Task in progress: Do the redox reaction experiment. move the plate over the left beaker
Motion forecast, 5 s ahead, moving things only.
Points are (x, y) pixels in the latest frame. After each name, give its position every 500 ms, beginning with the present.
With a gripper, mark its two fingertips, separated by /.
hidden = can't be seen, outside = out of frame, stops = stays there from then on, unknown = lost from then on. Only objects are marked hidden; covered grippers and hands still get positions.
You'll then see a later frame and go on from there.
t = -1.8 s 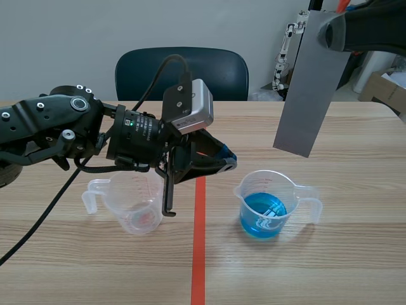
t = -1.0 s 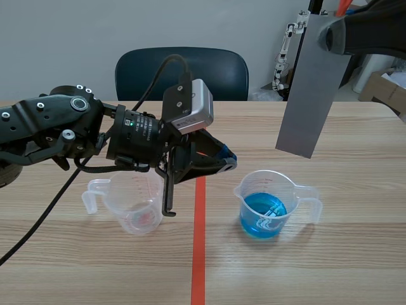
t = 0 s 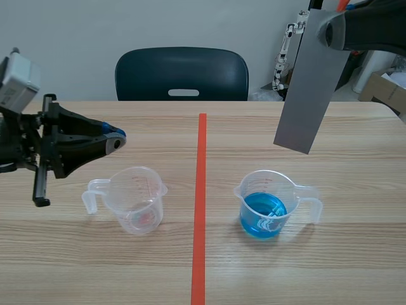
metal plate with orange loop: (312, 79) (285, 87) (241, 81) (201, 87) (164, 84) (134, 90) (115, 115) (105, 127) (111, 124) (113, 123) (109, 124)
robot's left gripper: (119, 131)/(119, 131) (10, 159)/(10, 159) outside outside (27, 281)/(27, 281) outside outside outside outside outside outside
robot's right gripper: (327, 31)/(327, 31) (295, 54)/(296, 54) (247, 41)/(247, 41) (194, 53)/(194, 53) (164, 40)/(165, 39) (127, 55)/(127, 54) (107, 67)/(108, 66) (91, 93)/(92, 93) (96, 87)/(97, 87) (100, 85)/(101, 84) (95, 87)/(96, 87)

